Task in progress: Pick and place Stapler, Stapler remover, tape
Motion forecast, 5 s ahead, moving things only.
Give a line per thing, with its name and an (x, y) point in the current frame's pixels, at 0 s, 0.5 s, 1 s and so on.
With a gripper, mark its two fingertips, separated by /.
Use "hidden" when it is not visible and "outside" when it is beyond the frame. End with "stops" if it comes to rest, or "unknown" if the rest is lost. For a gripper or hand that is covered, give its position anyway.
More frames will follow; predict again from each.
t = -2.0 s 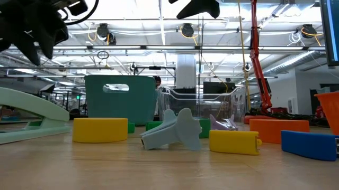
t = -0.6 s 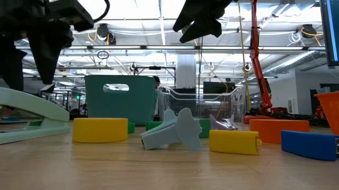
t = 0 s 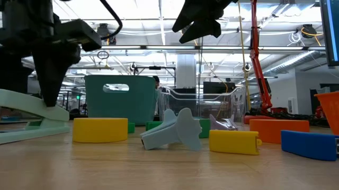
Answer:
mint green stapler: (28, 117) (29, 117) (46, 68) (70, 23) (121, 32) (128, 69) (124, 82) (122, 89) hidden hidden hidden
robot's left gripper: (24, 113)/(52, 108) (32, 122)/(53, 118) (36, 110)/(51, 107) (86, 23)/(94, 13) (122, 35)/(128, 28) (131, 71)/(136, 67) (131, 86)/(137, 84) (123, 93)/(130, 91) (125, 105)/(132, 104) (124, 105)/(132, 105) (122, 106)/(135, 104)

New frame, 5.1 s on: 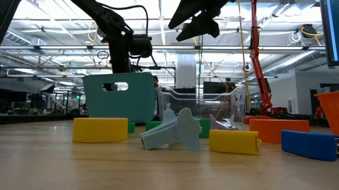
robot's left gripper: (121, 106)/(137, 104) (136, 80)/(147, 75) (143, 38)/(151, 30) (149, 20)/(155, 9) (135, 25)/(137, 9) (97, 13)/outside (82, 6)/outside (89, 6)/outside (95, 13)/outside (91, 20)/(87, 4) (86, 30)/(81, 14)
robot's right gripper: (169, 27)/(177, 39) (169, 27)/(177, 39) (169, 27)/(177, 39) (170, 28)/(178, 40) (177, 25)/(184, 39) (180, 29)/(188, 42) (181, 31)/(189, 42) (201, 18)/(207, 30) (219, 7)/(219, 26) (228, 0)/(226, 21) (223, 13)/(222, 33)

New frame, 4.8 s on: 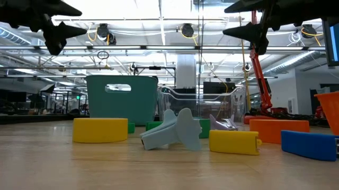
robot's left gripper: (87, 30)/(81, 13) (86, 30)/(81, 14) (87, 30)/(81, 14) (84, 35)/(79, 19) (83, 33)/(75, 16) (82, 33)/(75, 17) (79, 30)/(69, 13) (76, 36)/(66, 20) (75, 37)/(64, 20) stops
robot's right gripper: (223, 12)/(223, 32) (223, 13)/(222, 32) (223, 3)/(221, 23) (213, 5)/(214, 24) (217, 9)/(214, 32) outside/(260, 31) outside/(291, 48) outside/(279, 27) (296, 42)/(320, 78) (265, 42)/(294, 76) (250, 48)/(282, 76)

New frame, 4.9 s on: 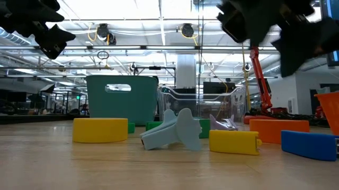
robot's right gripper: (251, 42)/(282, 70) (269, 74)/(300, 92) (274, 100)/(307, 113) (289, 127)/(322, 135) (284, 144)/(318, 152) (277, 145)/(312, 153) (278, 146)/(313, 154) (281, 146)/(318, 154) (302, 150)/outside (312, 151)/outside (326, 155)/outside

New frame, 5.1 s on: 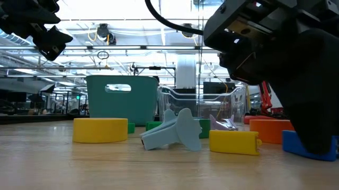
blue mini stapler: (311, 146) (308, 123) (306, 106) hidden hidden hidden hidden hidden hidden hidden (132, 1)
robot's left gripper: (72, 39)/(60, 22) (72, 39)/(60, 22) (73, 35)/(61, 17) (78, 11)/outside outside outside outside outside outside outside outside
robot's right gripper: (329, 155)/outside (333, 156)/outside (294, 58)/(302, 65) outside outside outside outside outside outside outside outside

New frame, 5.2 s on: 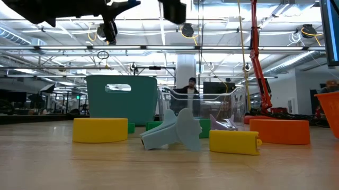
blue mini stapler: (132, 1) (131, 26) (129, 48) (125, 73) hidden hidden hidden hidden hidden hidden hidden
robot's left gripper: outside (140, 26)/(140, 21) (137, 50)/(138, 47) (131, 81)/(133, 80) (126, 94)/(127, 94) (121, 107)/(121, 108) (121, 111)/(121, 111) (121, 109)/(121, 110) (128, 61)/(131, 58) (127, 26)/(126, 15) (135, 67)/(138, 58)
robot's right gripper: outside outside outside outside/(222, 10) outside/(235, 3) stops

